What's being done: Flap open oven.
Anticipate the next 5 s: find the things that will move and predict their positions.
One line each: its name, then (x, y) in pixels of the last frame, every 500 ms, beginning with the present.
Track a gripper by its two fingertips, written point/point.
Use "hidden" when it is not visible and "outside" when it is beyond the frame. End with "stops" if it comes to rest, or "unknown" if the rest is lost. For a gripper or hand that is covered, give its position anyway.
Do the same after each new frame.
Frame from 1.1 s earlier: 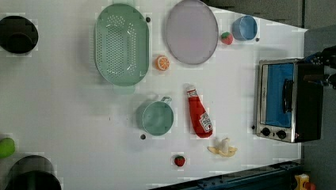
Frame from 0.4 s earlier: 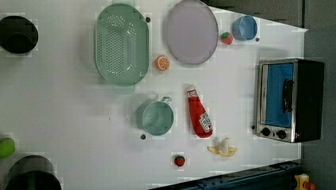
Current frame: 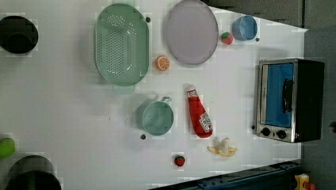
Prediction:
blue oven door with black handle: (278, 96) (278, 96) (278, 96) (278, 96) (278, 96) (277, 96) (277, 96) (268, 95) (254, 95) (249, 94) (246, 94)
robot gripper: (330, 125)/(333, 130) (318, 119)/(321, 122) (320, 103)/(323, 105) (307, 96)/(310, 98) (289, 99)/(293, 100) (285, 97)/(289, 98) (281, 95)/(285, 97) (263, 93)/(267, 94) (240, 92)/(244, 94) (235, 88)/(239, 90) (233, 83)/(238, 86)

